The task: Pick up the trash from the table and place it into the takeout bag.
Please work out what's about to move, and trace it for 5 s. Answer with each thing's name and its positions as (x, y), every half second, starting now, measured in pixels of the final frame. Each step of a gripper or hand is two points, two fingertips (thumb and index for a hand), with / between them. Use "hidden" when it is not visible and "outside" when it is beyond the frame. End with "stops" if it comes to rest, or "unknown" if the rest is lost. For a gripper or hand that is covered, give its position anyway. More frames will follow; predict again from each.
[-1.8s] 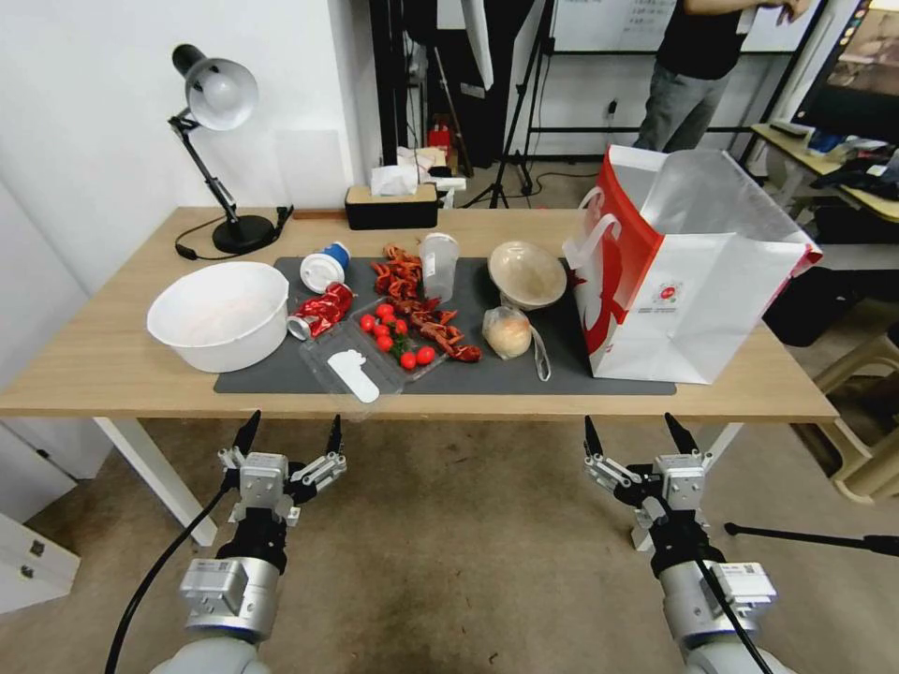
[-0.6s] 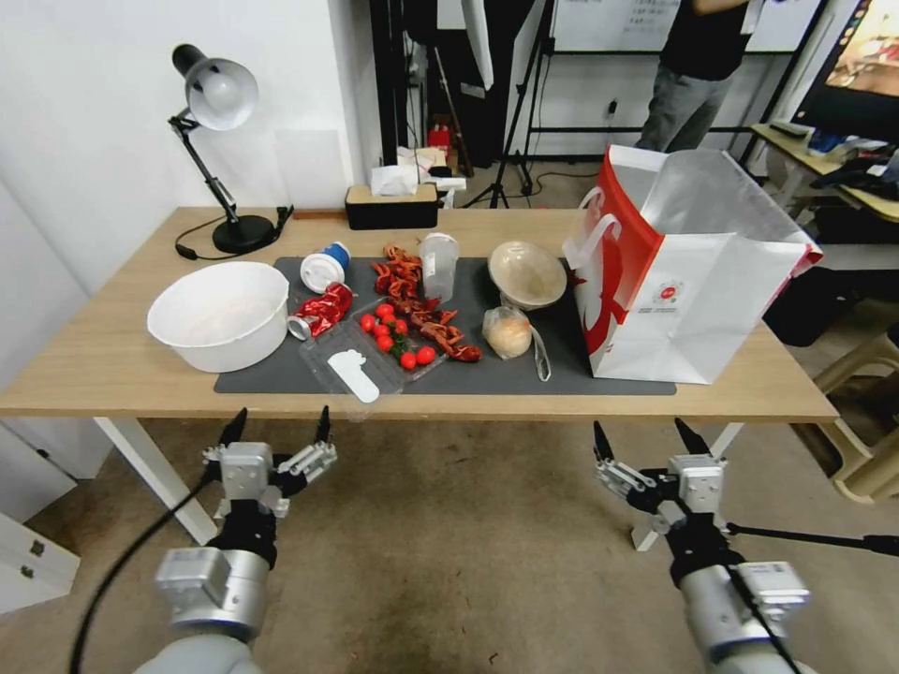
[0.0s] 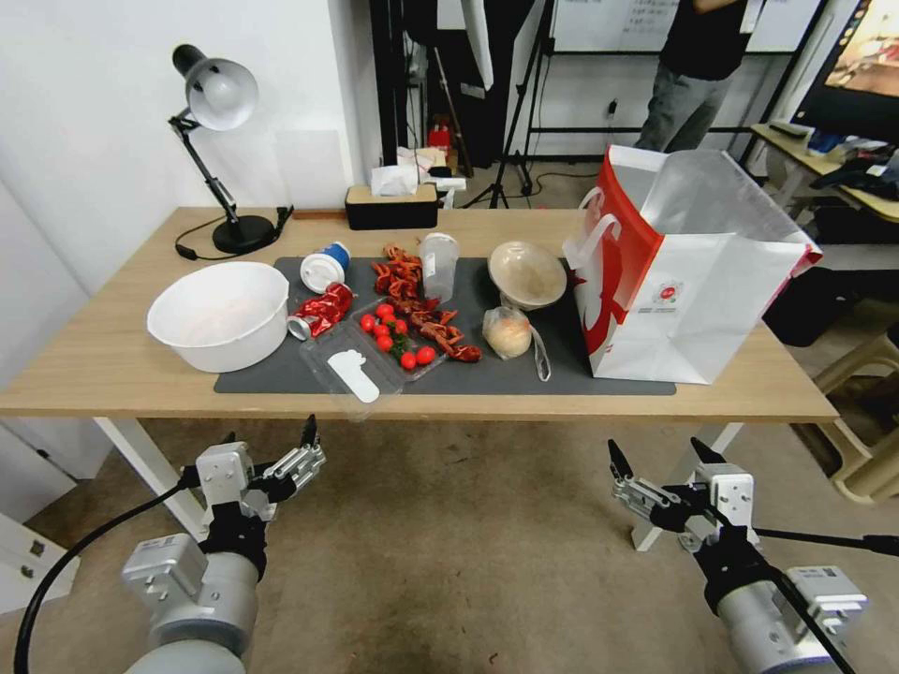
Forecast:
robot's left gripper: (236, 433)/(313, 415) (233, 430)/(310, 411) (235, 431)/(312, 412) (240, 428)/(318, 413) (238, 425)/(316, 409) (231, 431)/(309, 412) (228, 434)/(306, 415) (225, 433)/(303, 415) stops
robot's right gripper: (694, 437)/(613, 438) (696, 432)/(615, 433) (697, 429)/(616, 430) (686, 399)/(607, 406) (648, 345)/(581, 367) (591, 305)/(537, 325) (571, 309)/(516, 325) (556, 307)/(501, 318) (552, 318)/(498, 326) (542, 324)/(501, 328) (528, 330)/(517, 331)

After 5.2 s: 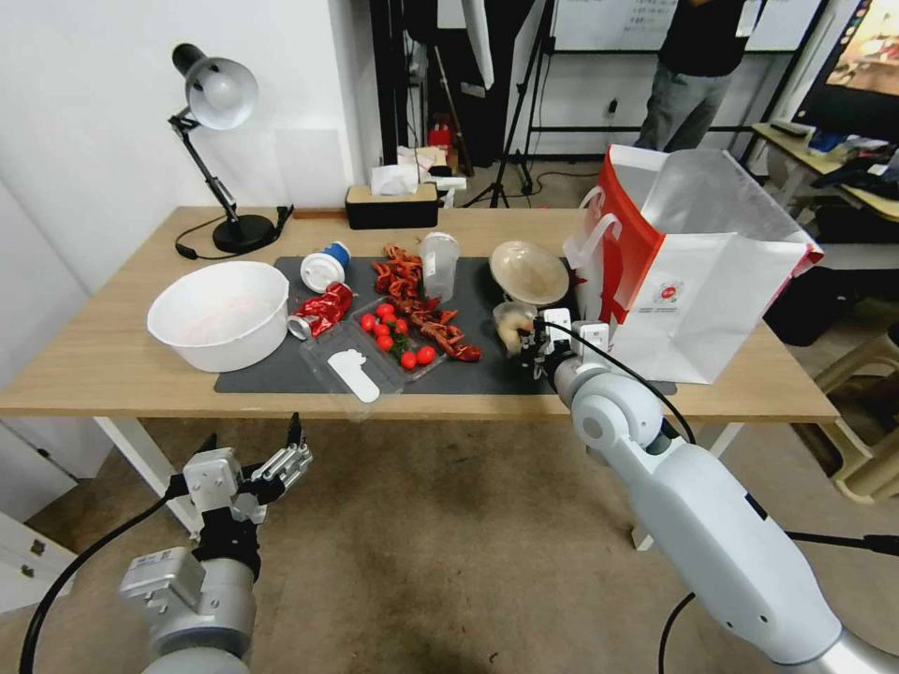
bun in clear plastic bag: (517, 327) (518, 313) (597, 173) (697, 84) hidden hidden hidden hidden hidden hidden hidden
robot's right gripper: (526, 330)/(524, 330) (525, 300)/(524, 300) (578, 181)/(578, 181) (748, 82)/(748, 82) (751, 121)/(728, 122) (763, 134)/(697, 138) (765, 129)/(678, 136) (731, 212)/(644, 229) (727, 309)/(642, 315) (710, 368)/(632, 371) (689, 397)/(616, 399)

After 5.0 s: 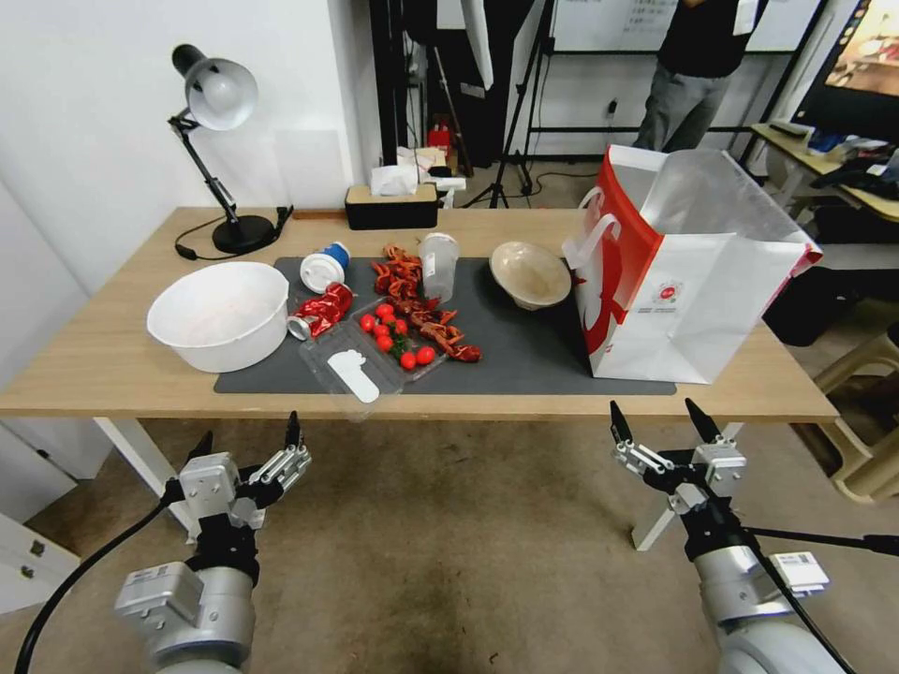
robot's right gripper: (689, 397)/(616, 399) (682, 405)/(611, 408) (673, 395)/(602, 400) (636, 354)/(570, 369) (575, 326)/(516, 348) (542, 299)/(484, 319) (522, 267)/(461, 283) (513, 246)/(454, 257) (524, 223)/(470, 244) (536, 235)/(485, 259) (541, 246)/(491, 269)

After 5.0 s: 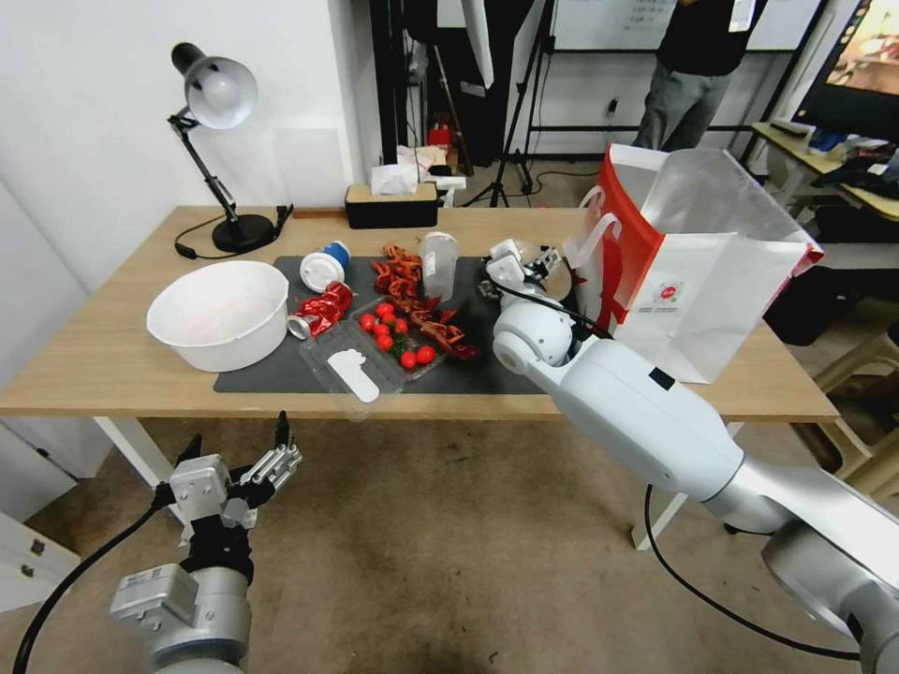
robot's right gripper: (541, 246)/(491, 269) (547, 249)/(497, 272) (548, 255)/(498, 278) (547, 253)/(498, 276) (540, 253)/(491, 277) (533, 265)/(484, 289) (540, 268)/(491, 291) (542, 271)/(493, 293) (542, 277)/(501, 295) (529, 287)/(514, 293) (508, 278)/(508, 278)

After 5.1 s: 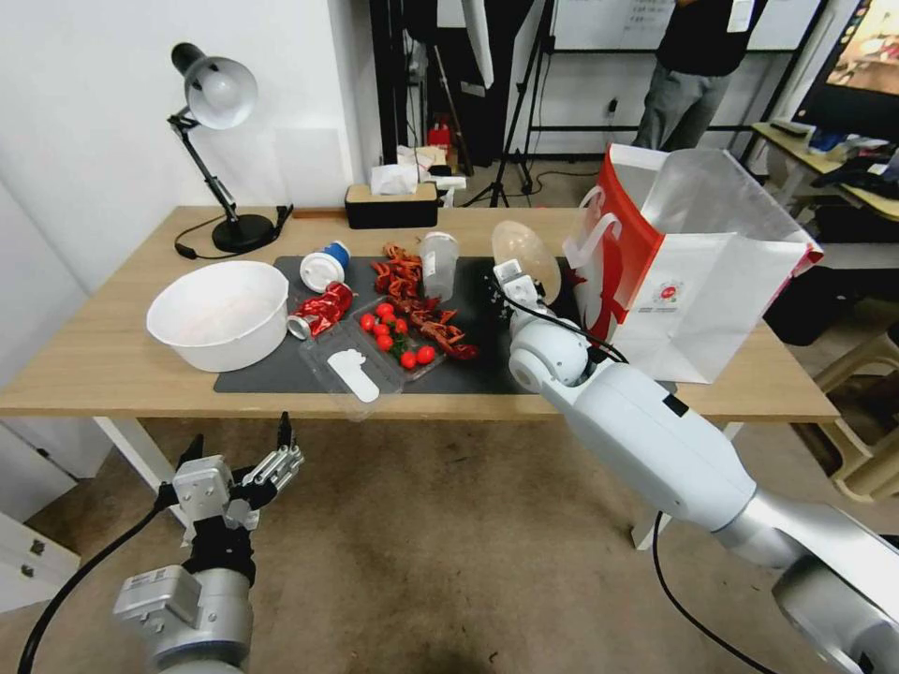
beige paper bowl: (525, 264) (506, 253) (479, 185) (622, 80) (702, 88) hidden hidden hidden hidden hidden hidden
hand on the left: outside outside outside outside outside outside outside outside (774, 3)/(771, 11) (642, 94)/(635, 101) (701, 83)/(695, 90)
robot's right gripper: (506, 275)/(506, 275) (488, 272)/(488, 272) (479, 201)/(478, 201) (525, 146)/(525, 146) (677, 95)/(668, 96) (722, 123)/(670, 127) (725, 140)/(646, 145) (702, 246)/(619, 257) (699, 342)/(622, 344) (684, 416)/(612, 413) (680, 417)/(609, 414)

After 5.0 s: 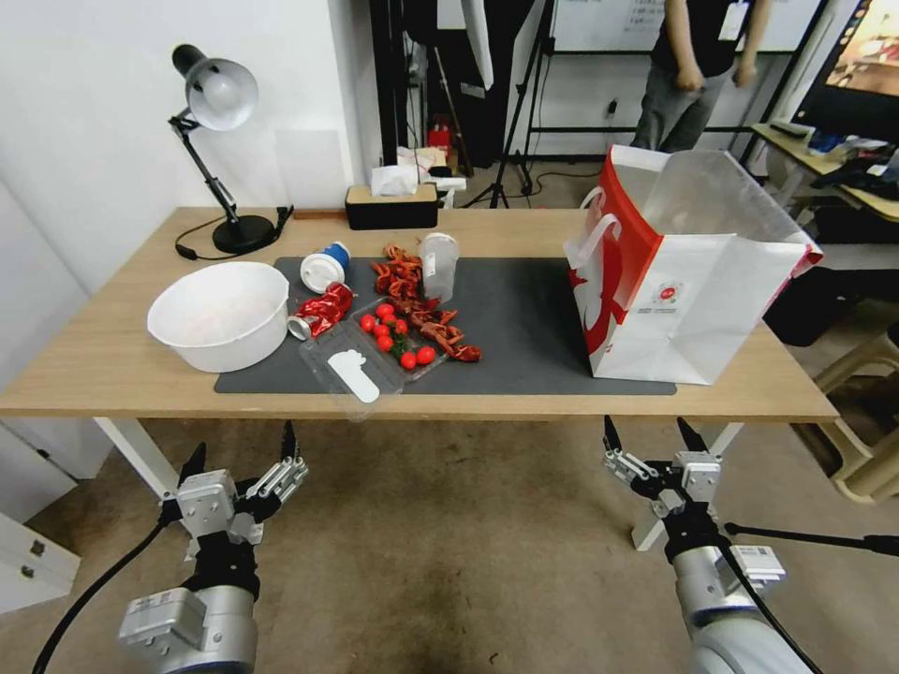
clear plastic cup with white lid: (438, 265) (438, 265) (438, 265) (438, 265) (438, 265) (438, 265) (438, 265) (439, 265) (441, 257) (443, 238) (440, 205)
hand on the left: (701, 83)/(695, 90) (743, 68)/(737, 78) (746, 69)/(739, 79) (739, 83)/(732, 94) (718, 113)/(712, 123) (697, 143)/(691, 153) outside outside outside (737, 87)/(747, 88) (735, 4)/(736, 0)
hand on the right: (736, 79)/(740, 87) (741, 76)/(743, 85) (730, 75)/(732, 83) (728, 84)/(731, 92) (732, 97)/(735, 106) (736, 110)/(739, 119) (735, 153)/(739, 161) outside outside outside outside
robot's left gripper: (206, 444)/(289, 422) (203, 442)/(287, 421) (193, 447)/(278, 423) (187, 451)/(272, 425) (185, 453)/(269, 427) (186, 454)/(270, 428) (190, 453)/(273, 428) (192, 454)/(274, 429) (192, 455)/(274, 430) (192, 454)/(274, 430) (185, 451)/(269, 425)
robot's right gripper: (680, 417)/(609, 414) (610, 361)/(546, 371) (511, 309)/(453, 326) (471, 267)/(414, 278) (457, 231)/(403, 239) (463, 246)/(411, 251) (466, 266)/(416, 270) (459, 279)/(414, 282) (454, 285)/(427, 286) (462, 268)/(435, 270) (461, 215)/(430, 220)

